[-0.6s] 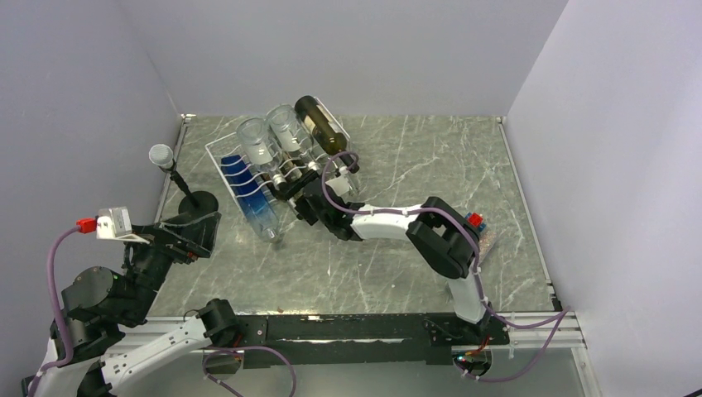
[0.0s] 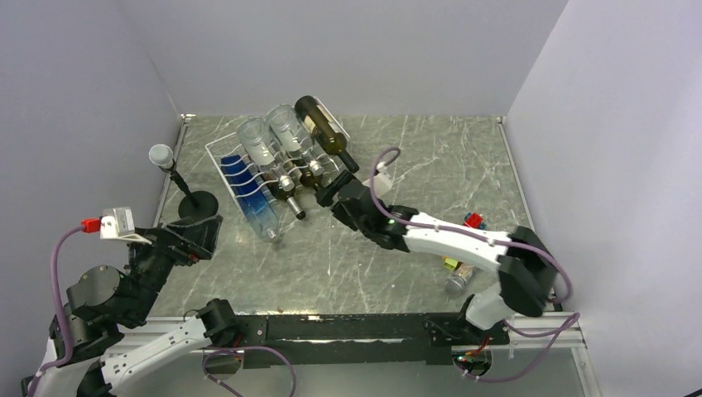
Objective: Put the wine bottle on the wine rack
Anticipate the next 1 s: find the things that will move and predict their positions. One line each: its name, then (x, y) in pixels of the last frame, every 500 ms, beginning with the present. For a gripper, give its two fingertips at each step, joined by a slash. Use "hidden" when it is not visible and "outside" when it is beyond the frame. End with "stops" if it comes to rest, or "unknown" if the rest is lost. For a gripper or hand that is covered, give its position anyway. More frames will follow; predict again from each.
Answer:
robot's left gripper: (191, 218)/(220, 215) (187, 221)/(215, 217) (177, 218)/(206, 214)
robot's right gripper: (318, 193)/(340, 209) (396, 196)/(429, 205) (443, 200)/(476, 210)

